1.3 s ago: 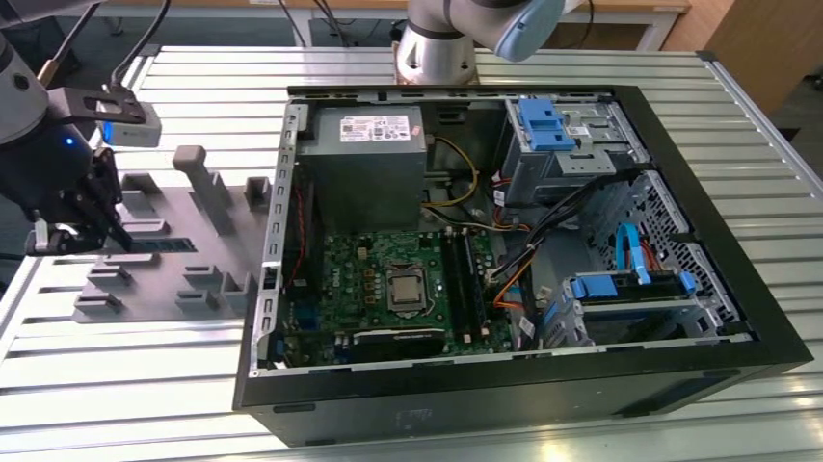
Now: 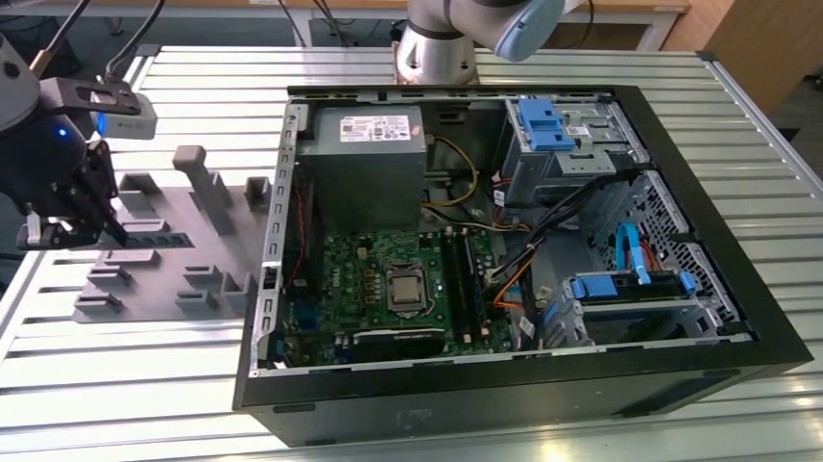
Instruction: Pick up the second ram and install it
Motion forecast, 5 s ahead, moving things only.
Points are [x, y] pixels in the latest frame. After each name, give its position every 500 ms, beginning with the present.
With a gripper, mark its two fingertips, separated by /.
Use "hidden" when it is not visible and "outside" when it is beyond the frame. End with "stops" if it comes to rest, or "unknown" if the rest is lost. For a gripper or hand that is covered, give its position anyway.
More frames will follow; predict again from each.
blue RAM stick: [125, 241] [123, 239] [121, 237] [120, 235] [118, 233] [115, 230] [111, 226] [107, 222] [104, 218] [101, 214] [97, 210]
gripper: [121, 243]/[120, 246] [120, 242]/[119, 245] [118, 240]/[117, 243] [116, 238]/[115, 241] [114, 235]/[112, 238] [111, 233]/[110, 236] [108, 230]/[107, 233] [104, 225]/[103, 229] [101, 222]/[99, 225] [97, 218]/[96, 221] [94, 214]/[92, 217]

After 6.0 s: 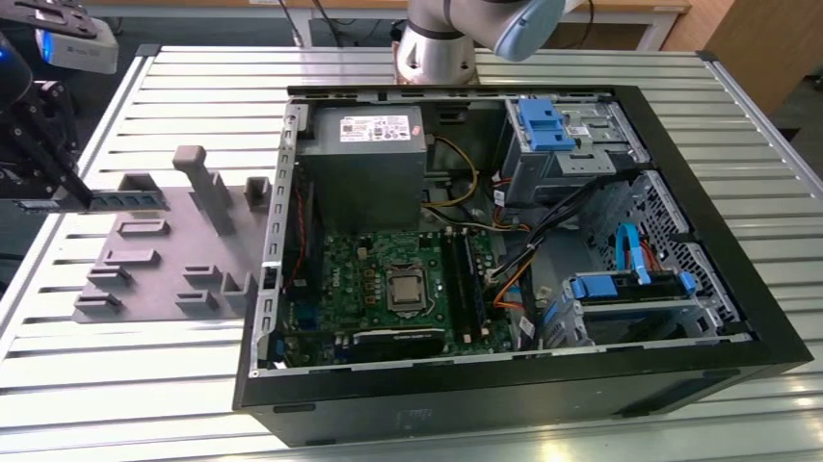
blue RAM stick: [90, 201] [86, 199] [83, 195] [80, 191] [76, 187] [72, 182] [65, 176] [58, 169] [51, 163] [45, 154] [40, 150]
gripper: [86, 206]/[85, 209] [83, 202]/[81, 206] [79, 199]/[78, 202] [75, 195]/[74, 198] [72, 191]/[70, 194] [68, 186]/[66, 190] [62, 181]/[61, 184] [57, 174]/[55, 178] [50, 167]/[48, 170] [42, 159]/[40, 163] [38, 155]/[36, 159]

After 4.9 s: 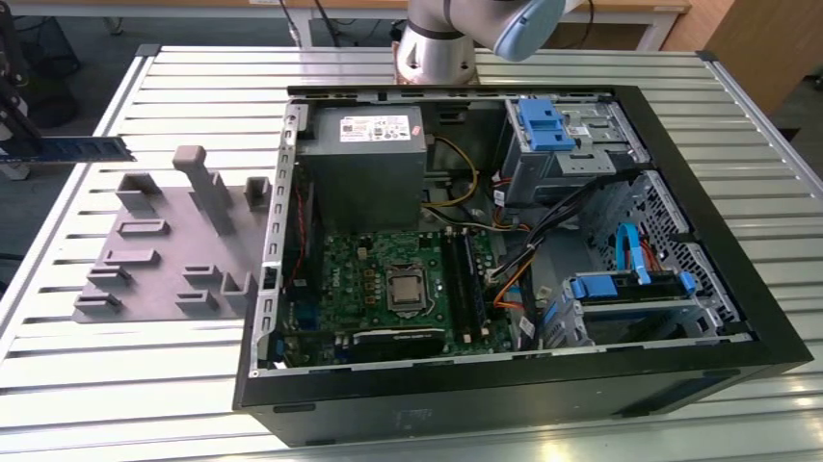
blue RAM stick: [40, 150] [41, 150] [42, 150] [45, 150] [47, 150] [49, 150] [51, 150] [53, 150] stops
gripper: [38, 155]/[36, 159] [38, 155]/[36, 158] [40, 155]/[38, 158] [43, 155]/[40, 158] [44, 155]/[42, 158] [46, 155]/[44, 158] [48, 155]/[46, 158] [50, 155]/[49, 158] stops

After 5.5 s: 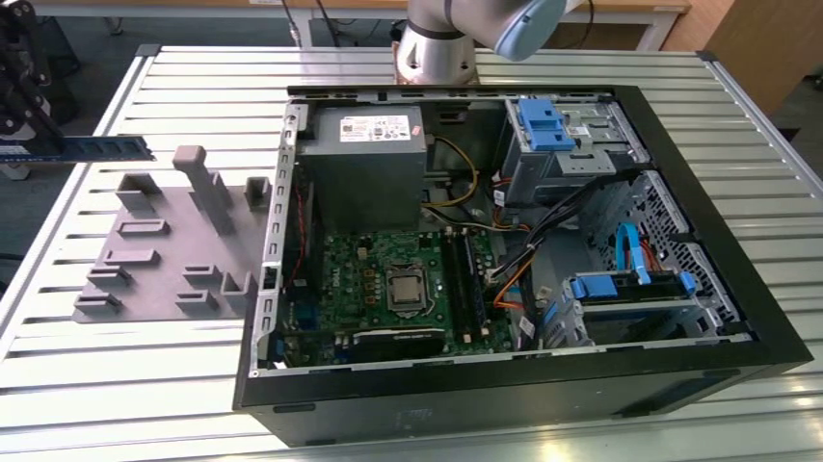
blue RAM stick: [60, 149] [62, 149] [63, 149] [65, 149] [69, 149] [73, 149] [78, 149] [83, 149] [88, 149] [92, 149] [97, 149]
gripper: [59, 155]/[57, 158] [61, 155]/[59, 158] [62, 155]/[60, 158] [63, 155]/[61, 158] [65, 155]/[63, 158] [70, 155]/[69, 158] [76, 154]/[74, 158] [82, 154]/[80, 158] [88, 154]/[86, 158] [92, 154]/[90, 157] [97, 154]/[95, 157]

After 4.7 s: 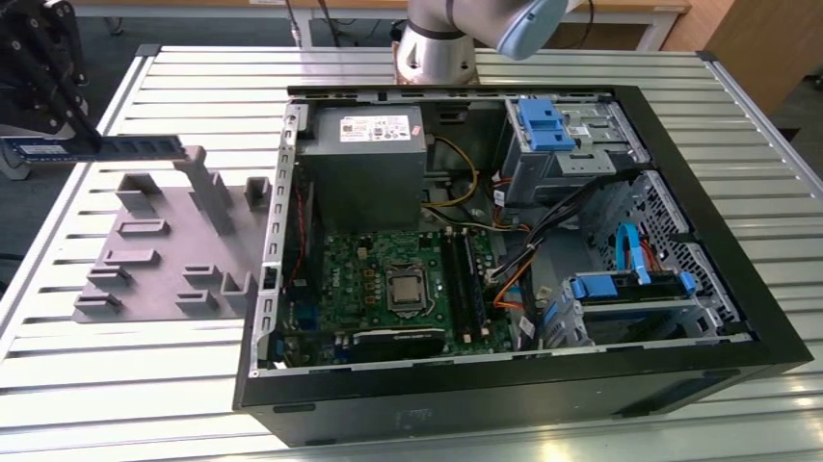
blue RAM stick: [94, 149] [99, 149] [104, 149] [109, 149] [114, 148] [121, 148] [126, 148] [132, 148] [137, 148] [143, 148] [149, 148]
gripper: [94, 154]/[92, 157] [99, 154]/[97, 157] [104, 154]/[102, 157] [109, 154]/[107, 157] [114, 154]/[112, 157] [119, 154]/[117, 157] [124, 154]/[123, 157] [129, 153]/[128, 157] [135, 153]/[134, 157] [141, 153]/[139, 157] [146, 153]/[145, 157]

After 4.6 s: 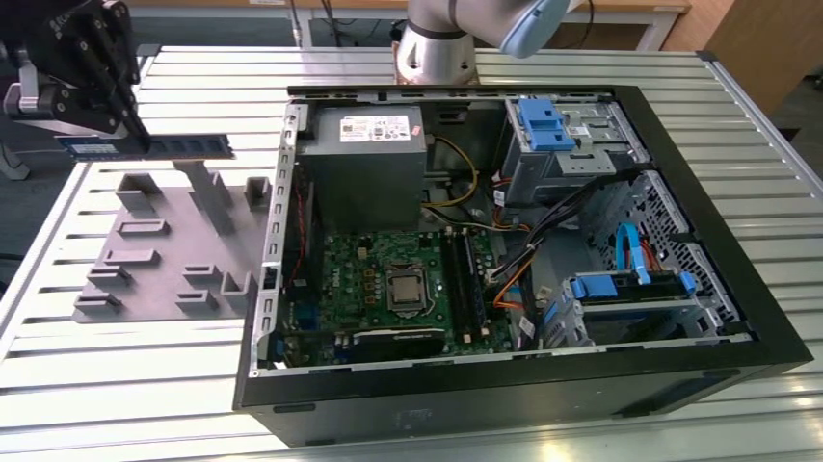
blue RAM stick: [144, 148] [150, 148] [155, 148] [161, 148] [164, 148] [168, 148] [172, 147] [176, 146] [180, 146] [185, 146] [189, 146]
gripper: [142, 153]/[140, 157] [147, 153]/[146, 157] [153, 153]/[151, 156] [158, 153]/[157, 156] [161, 153]/[160, 156] [164, 153]/[163, 156] [168, 153]/[167, 156] [172, 153]/[171, 156] [176, 153]/[174, 156] [180, 153]/[179, 156] [184, 152]/[183, 156]

